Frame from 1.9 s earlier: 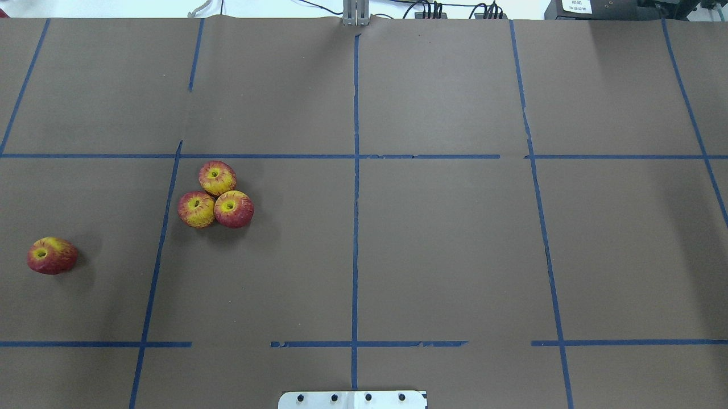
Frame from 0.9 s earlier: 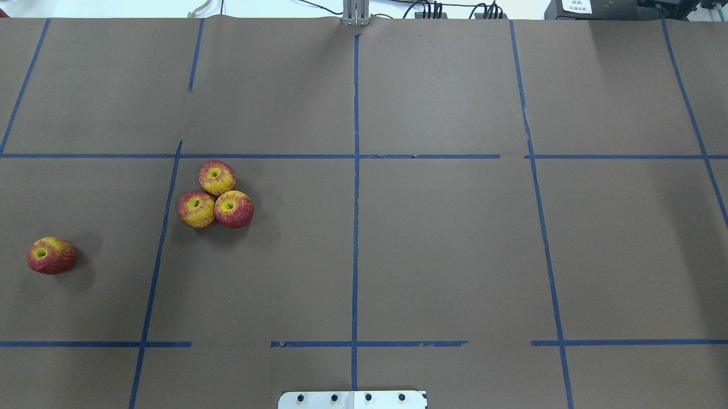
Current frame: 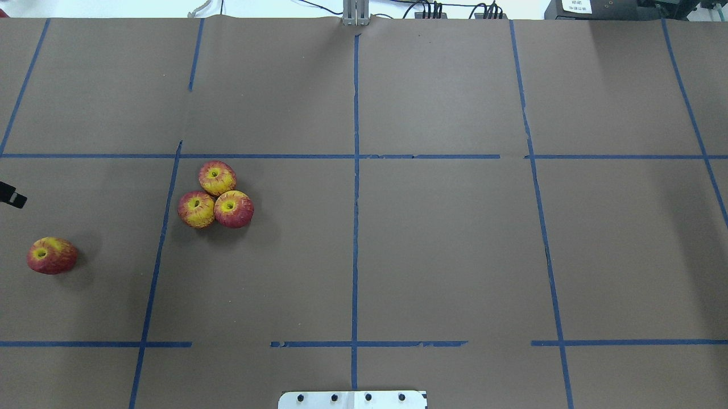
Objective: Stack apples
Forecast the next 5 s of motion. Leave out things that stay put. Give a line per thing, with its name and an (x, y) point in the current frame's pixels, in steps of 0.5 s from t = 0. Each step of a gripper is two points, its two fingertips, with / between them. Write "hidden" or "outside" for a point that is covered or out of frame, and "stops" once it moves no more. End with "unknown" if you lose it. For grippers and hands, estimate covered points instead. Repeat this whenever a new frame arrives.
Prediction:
red-yellow apple: (52, 256) (52, 256) (52, 256) (52, 256) (52, 256) (56, 252) (80, 235) (145, 195) (182, 196) (201, 195) (204, 194)
robot's left gripper: outside/(22, 204) (21, 222)/(61, 231) (23, 237)/(64, 244) (29, 248)/(69, 257) (33, 251)/(72, 260) (41, 254)/(73, 262) (66, 237)/(97, 243) (135, 198)/(168, 200) (179, 199)/(212, 200) (192, 198)/(225, 198) (194, 198)/(226, 198)

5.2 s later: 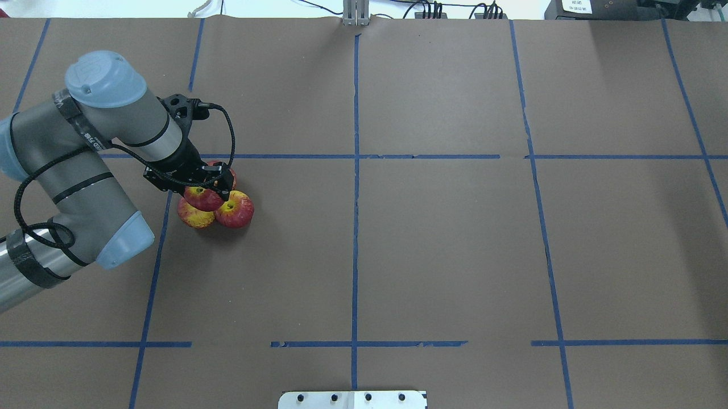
robot's left gripper: (193, 196)/(225, 197) (190, 192)/(222, 193) (183, 190)/(225, 192) (176, 185)/(219, 186) (116, 163)/(160, 167) outside/(11, 157) outside outside outside outside outside

